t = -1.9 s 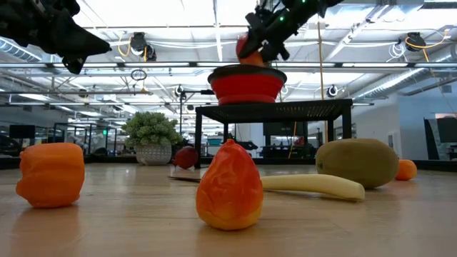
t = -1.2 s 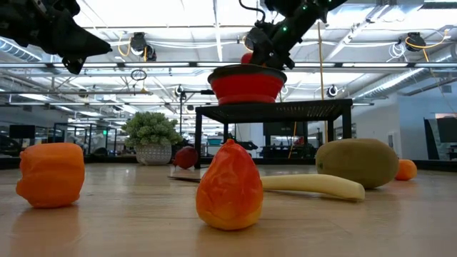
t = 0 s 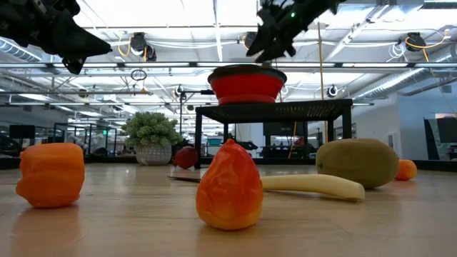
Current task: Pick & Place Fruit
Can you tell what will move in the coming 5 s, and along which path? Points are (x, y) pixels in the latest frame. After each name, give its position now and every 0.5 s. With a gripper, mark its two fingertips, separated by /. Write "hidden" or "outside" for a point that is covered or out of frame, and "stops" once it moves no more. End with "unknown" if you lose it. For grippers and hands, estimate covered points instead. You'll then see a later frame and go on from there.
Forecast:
robot's right gripper: (248, 52)/(256, 59) (254, 18)/(255, 20) outside outside outside (360, 9)/(360, 9) (360, 19)/(360, 19) (354, 54)/(354, 54) (346, 59)/(346, 59) (338, 62)/(335, 68) (339, 52)/(321, 82)

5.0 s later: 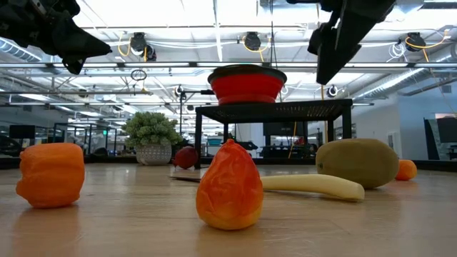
green-brown kiwi: (357, 163) (357, 163) (357, 163) (357, 163) (357, 163) (350, 136) (317, 38) hidden hidden hidden hidden
robot's right gripper: (339, 52)/(321, 82) (352, 84)/(327, 112) (356, 119)/(326, 139) (365, 148)/(331, 161) (358, 182)/(324, 185) (354, 172)/(329, 177) (306, 14)/(290, 47) outside outside outside outside

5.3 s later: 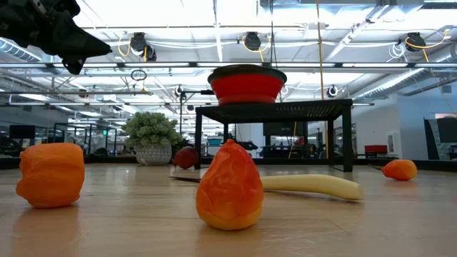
green-brown kiwi: hidden hidden hidden hidden (254, 26) (243, 59) hidden hidden hidden hidden hidden
robot's right gripper: outside outside outside outside (242, 27)/(249, 33) (233, 60)/(239, 65) (234, 69)/(240, 75) (235, 70)/(241, 78) (235, 70)/(241, 79) (242, 41)/(247, 51) (265, 11)/(266, 15)

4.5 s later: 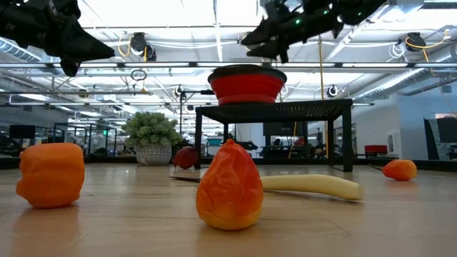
robot's left gripper: (115, 54)/(114, 53) (115, 54)/(114, 53) (115, 54)/(114, 52) (117, 44)/(117, 42) (128, 30)/(128, 28) (154, 25)/(154, 24) (171, 53)/(171, 52) (176, 105)/(177, 104) (176, 123)/(177, 123) (184, 117)/(191, 117) (181, 128)/(193, 128)
robot's right gripper: (242, 41)/(247, 51) (265, 11)/(266, 15) outside outside (336, 9)/(336, 9) (347, 32)/(347, 32) stops

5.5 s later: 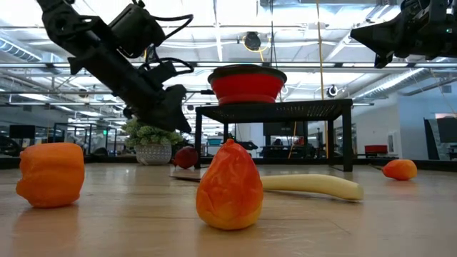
dark red pomegranate: (186, 158) (186, 158) (186, 158) (186, 158) (186, 142) (186, 127) (182, 68) hidden hidden hidden hidden
robot's left gripper: (178, 130)/(192, 130) (182, 135)/(199, 133) (187, 149)/(203, 151) (188, 156)/(204, 160) (190, 157)/(201, 160) (192, 137)/(203, 137) (187, 73)/(195, 63) (191, 4)/outside outside outside outside

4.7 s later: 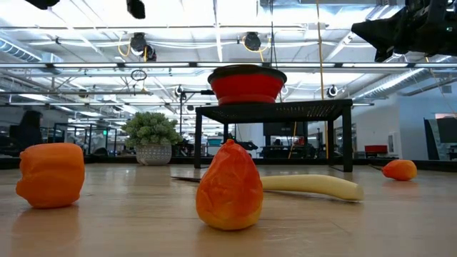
dark red pomegranate: hidden hidden (166, 1) (173, 4) (180, 6) (193, 14) (224, 15) (251, 32) (253, 58) (257, 60) (255, 64)
robot's left gripper: outside (165, 3)/outside (165, 3)/outside (165, 3)/outside (181, 3)/outside (190, 25)/(198, 5) (224, 15)/(237, 7) (249, 33)/(261, 28) (253, 59)/(264, 55) (257, 61)/(268, 55) (256, 63)/(267, 59)
robot's right gripper: (352, 27)/(352, 27) (352, 27)/(352, 27) (352, 27)/(352, 27) (351, 29)/(351, 29) (351, 29)/(351, 29) (351, 29)/(351, 29) (350, 31)/(350, 31) (349, 40)/(349, 40) stops

